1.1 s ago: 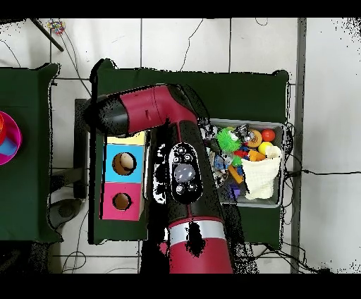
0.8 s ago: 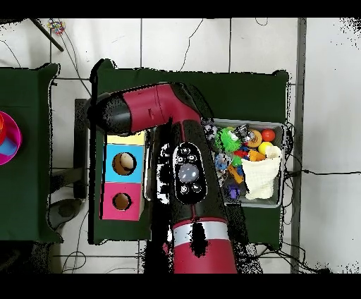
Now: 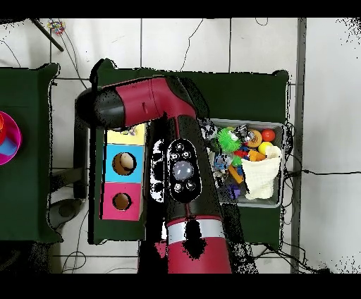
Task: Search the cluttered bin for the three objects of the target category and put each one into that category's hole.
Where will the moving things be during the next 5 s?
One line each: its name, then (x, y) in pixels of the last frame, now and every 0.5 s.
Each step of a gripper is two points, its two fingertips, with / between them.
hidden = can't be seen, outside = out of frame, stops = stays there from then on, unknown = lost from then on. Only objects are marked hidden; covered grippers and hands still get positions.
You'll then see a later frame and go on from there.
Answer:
multicolored rattle ball: (132, 127) (129, 126) (127, 125) (125, 125) stops
gripper: (144, 102)/(144, 102) (138, 105)/(138, 105) (133, 110)/(133, 110) (128, 112)/(128, 112) (127, 119)/(127, 119) (126, 123)/(126, 123) (127, 119)/(127, 119) (132, 122)/(132, 122) (131, 122)/(131, 122) (129, 118)/(129, 118) (126, 113)/(126, 113)

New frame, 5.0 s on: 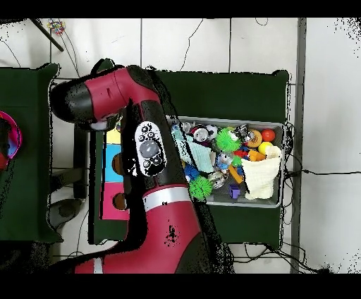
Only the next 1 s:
gripper: (126, 113)/(126, 113) (119, 92)/(119, 92) (118, 89)/(118, 89)

